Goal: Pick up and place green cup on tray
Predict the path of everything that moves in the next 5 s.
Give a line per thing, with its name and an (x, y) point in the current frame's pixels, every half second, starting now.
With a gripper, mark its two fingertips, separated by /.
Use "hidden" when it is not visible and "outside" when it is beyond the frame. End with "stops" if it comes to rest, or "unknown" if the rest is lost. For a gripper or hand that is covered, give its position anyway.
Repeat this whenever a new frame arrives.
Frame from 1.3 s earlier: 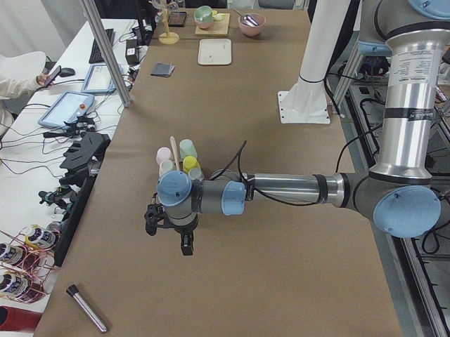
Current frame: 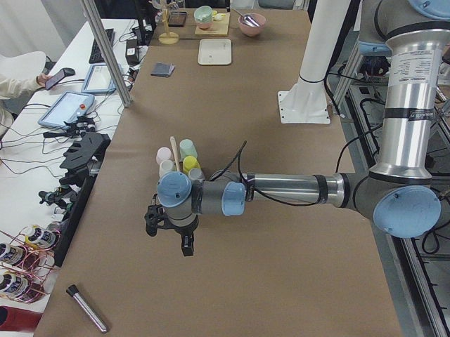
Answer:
robot's left gripper: (190, 250)/(191, 224) (190, 249)/(190, 223) (184, 232)/(186, 207) (183, 173)/(184, 152) (201, 130)/(204, 114) (214, 116)/(227, 110) (210, 117)/(227, 122) (199, 117)/(215, 131) (198, 128)/(211, 142) (197, 137)/(208, 151) (196, 143)/(206, 156)
robot's right gripper: (230, 11)/(230, 5) (228, 26)/(228, 20) (225, 33)/(226, 27) (221, 36)/(222, 30) (219, 39)/(219, 34) (219, 41)/(219, 37) stops

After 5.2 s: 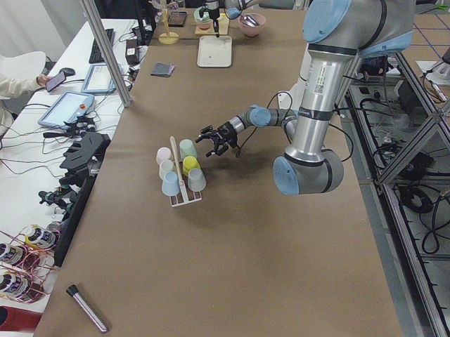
green cup: (188, 150) (188, 150) (188, 150) (188, 150) (188, 150) (188, 150) (188, 150) (188, 150) (187, 148) (185, 145) (184, 139)
cream tray: (214, 51) (214, 56) (213, 60) (212, 64) (219, 79) (225, 94) (231, 104) (229, 111) stops
robot's left gripper: (196, 143)/(205, 156) (193, 139)/(201, 152) (189, 142)/(197, 155) (186, 145)/(194, 158) (184, 147)/(193, 160) (183, 145)/(191, 158) (182, 145)/(190, 157) (182, 146)/(189, 158) (179, 146)/(186, 157) (177, 145)/(182, 154) (175, 138)/(181, 148)
robot's right gripper: (219, 38)/(219, 37) (220, 32)/(220, 32) (219, 33)/(219, 33) (219, 48)/(219, 48) (221, 63)/(222, 62) (232, 77)/(232, 77) (237, 86)/(237, 86) (235, 93)/(235, 93) (231, 92)/(232, 89) (220, 77)/(221, 73) (214, 56)/(212, 52)

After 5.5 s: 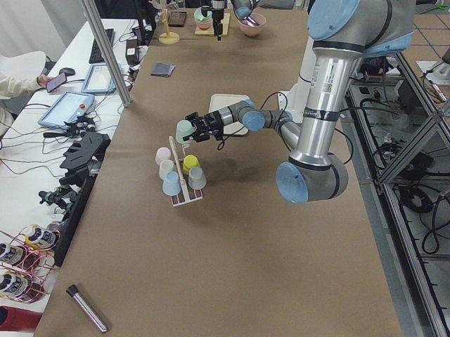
green cup: (185, 132) (191, 116) (199, 110) (208, 105) (216, 99) (220, 97) (222, 99) (223, 101) stops
robot's left gripper: (178, 128)/(182, 138) (182, 110)/(186, 124) (190, 102)/(193, 116) (197, 100)/(204, 107) (209, 100)/(219, 98) (216, 98)/(225, 92) (218, 100)/(227, 95) stops
robot's right gripper: (220, 40)/(216, 35) (220, 19)/(219, 13) (224, 11)/(226, 4) (225, 8)/(228, 3) stops

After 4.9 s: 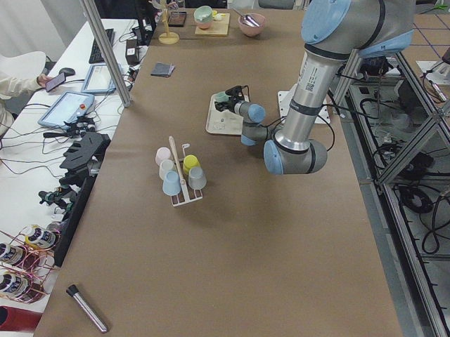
robot's left gripper: (216, 102)/(226, 98) (215, 103)/(227, 97) (215, 97)/(228, 91) (211, 85)/(225, 79) (186, 72)/(200, 69) (145, 102)/(159, 97) (126, 172)/(136, 156) (152, 237)/(152, 213) (181, 263)/(180, 237) (194, 246)/(193, 220) (198, 244)/(196, 218)

